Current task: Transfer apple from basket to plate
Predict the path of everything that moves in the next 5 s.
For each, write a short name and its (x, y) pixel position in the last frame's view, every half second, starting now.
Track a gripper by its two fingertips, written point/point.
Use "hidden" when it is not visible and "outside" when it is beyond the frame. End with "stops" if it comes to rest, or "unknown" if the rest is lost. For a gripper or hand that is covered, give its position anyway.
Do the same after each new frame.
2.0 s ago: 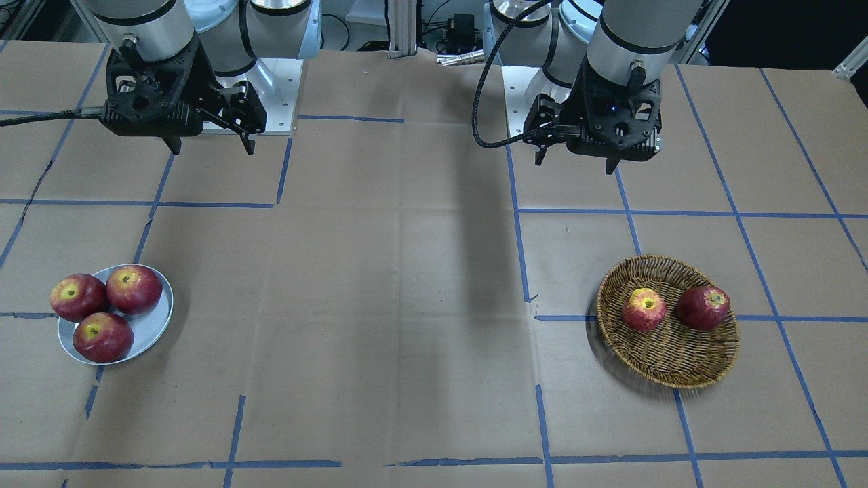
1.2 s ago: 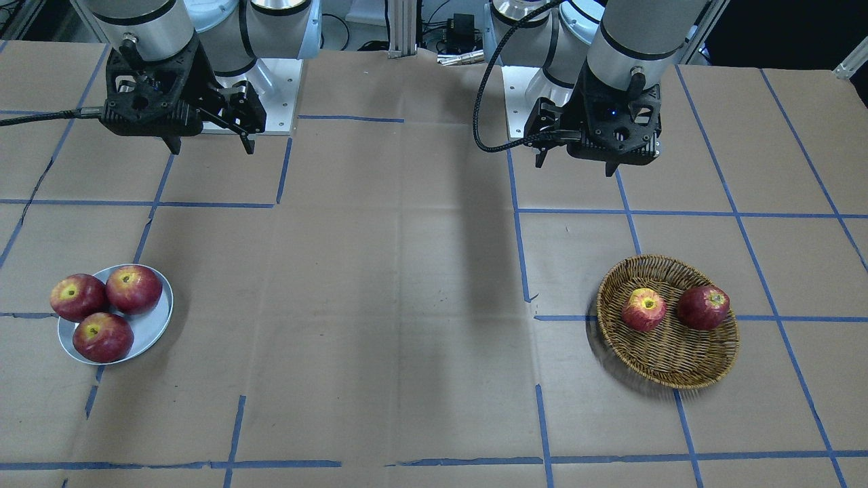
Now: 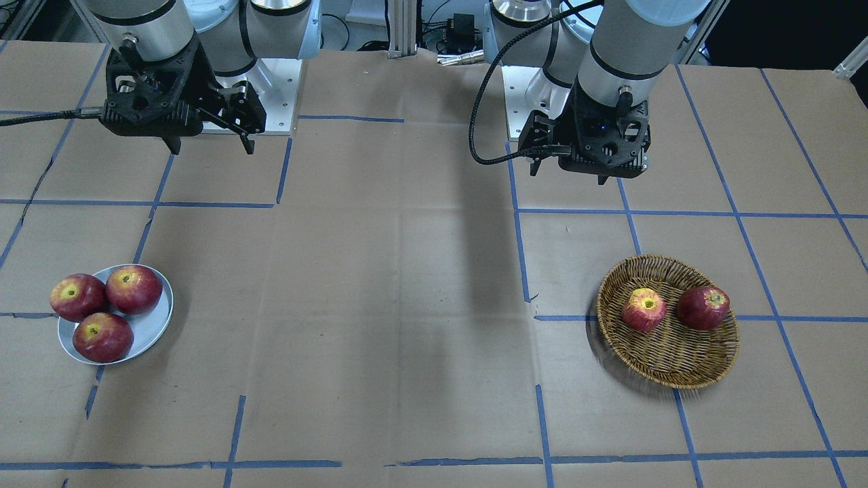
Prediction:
red-yellow apple: (644, 310) (644, 310) (644, 310) (644, 310) (644, 310) (630, 306) (615, 302) (550, 306) (457, 314) (397, 319) (397, 319)
robot's left gripper: (598, 182)/(536, 174) (626, 225)/(569, 214) (650, 285)/(598, 272) (668, 308)/(619, 294) (665, 321)/(619, 307) (657, 324)/(622, 313) (644, 315)/(615, 307) (541, 301)/(510, 296) (439, 316)/(411, 312) (413, 326)/(386, 322) (415, 326)/(379, 322)

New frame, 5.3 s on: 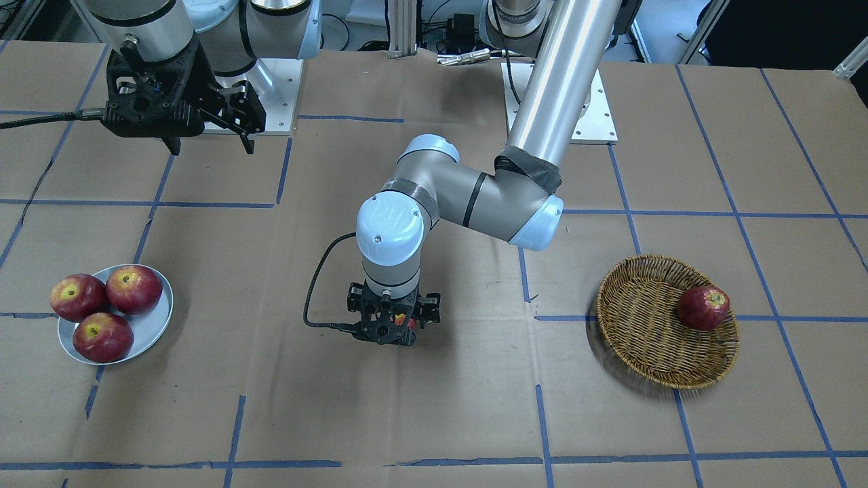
red-yellow apple: (397, 319) (397, 319) (397, 319) (397, 319) (397, 319) (397, 319) (397, 319) (397, 319) (397, 319) (377, 312) (318, 293)
robot's left gripper: (420, 324)/(372, 318) (462, 292)/(403, 285) (572, 219)/(505, 206) (640, 199)/(570, 184) (639, 205)/(571, 190) (628, 198)/(564, 183) stops
robot's right gripper: (248, 150)/(181, 151) (248, 150)/(181, 151) (251, 149)/(184, 150) (289, 164)/(223, 163) (370, 212)/(308, 208) (422, 270)/(365, 266) (430, 310)/(377, 307) (422, 323)/(372, 320) (418, 322)/(372, 321) (411, 326)/(379, 325) (404, 300)/(369, 299)

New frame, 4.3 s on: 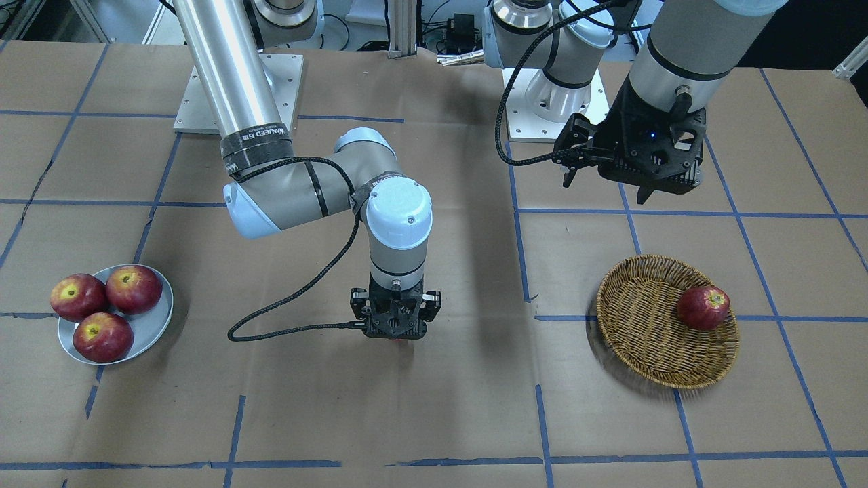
red-yellow apple: (397, 319) (339, 300) (280, 281) (217, 265) (123, 270) (67, 277) (71, 285) (75, 293) stops
robot's right gripper: (412, 325)/(378, 323) (411, 318)/(377, 317) (349, 270)/(310, 269) (198, 267)/(156, 271) (92, 269)/(51, 274) (97, 280)/(60, 285) (106, 289)/(71, 294) (108, 289)/(57, 295) (85, 284)/(18, 293) (105, 236)/(32, 242) (207, 164)/(138, 162)

